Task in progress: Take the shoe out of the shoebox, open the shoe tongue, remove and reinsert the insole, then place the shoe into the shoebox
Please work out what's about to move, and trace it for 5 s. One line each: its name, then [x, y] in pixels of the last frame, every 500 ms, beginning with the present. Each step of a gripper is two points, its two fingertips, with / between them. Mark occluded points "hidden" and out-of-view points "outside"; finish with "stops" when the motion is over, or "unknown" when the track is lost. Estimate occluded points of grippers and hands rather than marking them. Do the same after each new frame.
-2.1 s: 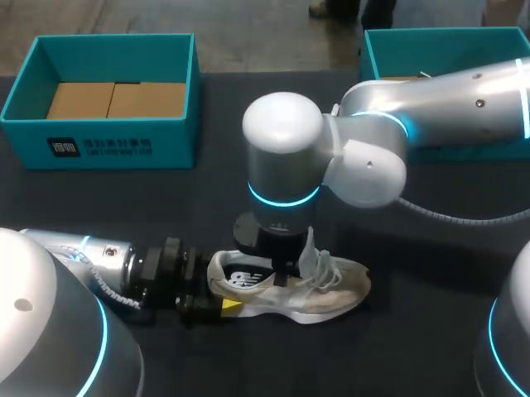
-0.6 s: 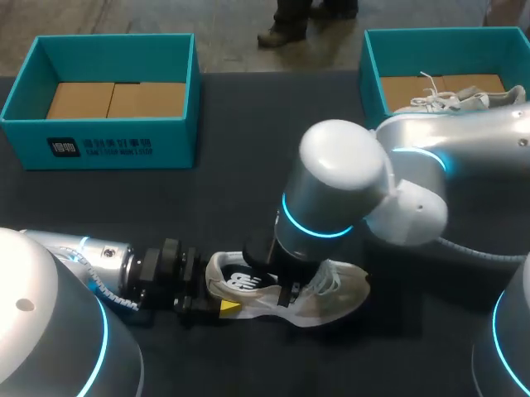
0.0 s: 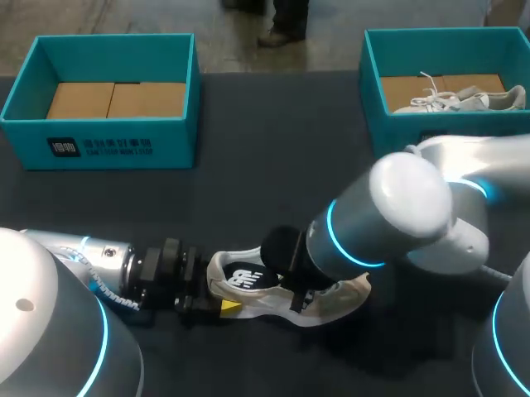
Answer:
robot's right gripper: [282, 288]/[282, 286] [285, 283]/[286, 281] [288, 282]/[289, 277] [276, 280]/[279, 262] [278, 276]/[281, 258] [276, 276]/[279, 257] [270, 260]/[273, 244] [267, 264]/[269, 250] [266, 262]/[268, 257] [265, 253]/[265, 253] [264, 258]/[266, 250]

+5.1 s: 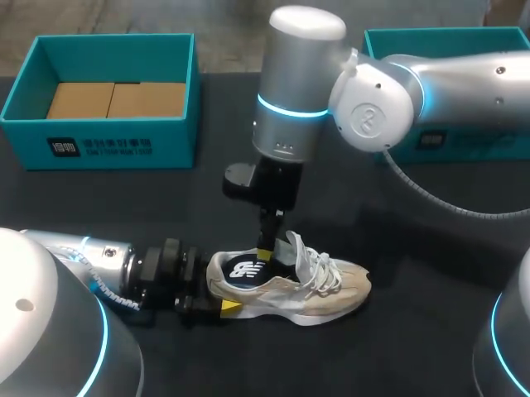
black insole with white logo: [290, 281] [290, 281] [290, 281] [290, 281] [290, 282] [289, 282] [290, 280] [289, 278] [283, 277] [278, 276] [278, 276]
robot's right gripper: [264, 259]/[266, 251] [265, 263]/[269, 253] [265, 263]/[269, 252] [265, 265]/[268, 257] [263, 267]/[264, 263] [261, 265]/[261, 265] [265, 263]/[265, 263] [269, 260]/[269, 260] [262, 257]/[262, 257] [252, 258]/[249, 251] [260, 254]/[256, 244]

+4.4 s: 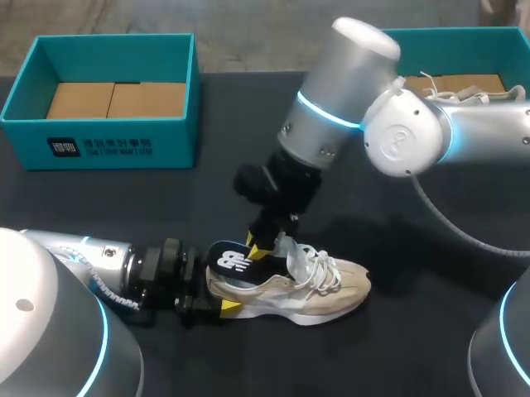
robot's right gripper: [253, 257]/[251, 254] [259, 254]/[256, 246] [255, 254]/[249, 234] [259, 249]/[250, 232] [256, 245]/[251, 239] [254, 247]/[249, 243] [252, 255]/[247, 253] [251, 260]/[246, 257] [252, 266]/[247, 263] [250, 268]/[244, 265] [249, 271]/[244, 269]

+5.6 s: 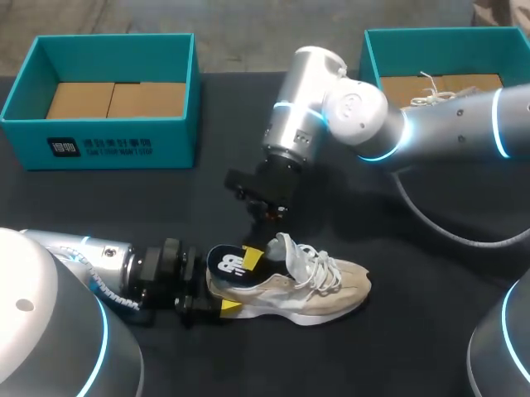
black insole with white logo: [277, 277] [264, 265] [266, 263] [251, 234] [261, 215] [272, 197] [284, 178] [296, 158] [316, 131] [344, 104] [344, 98]
robot's right gripper: [247, 269]/[246, 269] [235, 249]/[234, 249] [238, 244]/[237, 243] [225, 206]/[224, 206] [248, 172]/[247, 171] [263, 175]/[262, 174] [267, 128]/[266, 127] [288, 127]/[287, 126] [311, 101]/[311, 100] [335, 72]/[335, 72] [337, 65]/[337, 64]

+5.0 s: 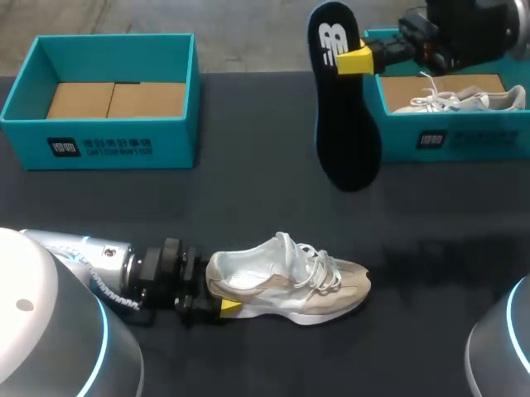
black insole with white logo: [344, 98] [363, 124] [369, 132] [384, 138] [388, 140] stops
robot's left gripper: [244, 270]/[241, 304] [244, 270]/[241, 304] [244, 270]/[241, 304] [244, 270]/[241, 304] [244, 270]/[241, 304] [243, 268]/[239, 306] [238, 268]/[232, 308] [232, 269]/[222, 309] [210, 271]/[202, 312] [206, 265]/[198, 306] [211, 264]/[205, 308]
robot's right gripper: [337, 65]/[337, 64] [360, 91]/[360, 91] [365, 97]/[364, 96] [385, 103]/[385, 102] [392, 105]/[391, 104] stops

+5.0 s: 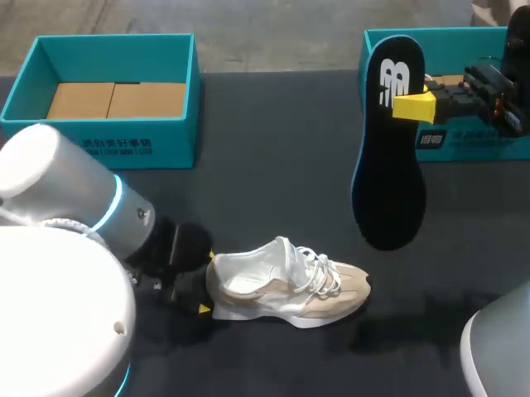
robot's left gripper: [211, 264]/[205, 308] [217, 263]/[212, 307] [217, 261]/[215, 302] [216, 262]/[216, 305] [223, 254]/[225, 297] [231, 240]/[233, 283] [243, 230]/[244, 271] [253, 223]/[254, 264] [262, 232]/[263, 269] [268, 242]/[268, 268] [270, 256]/[270, 262]

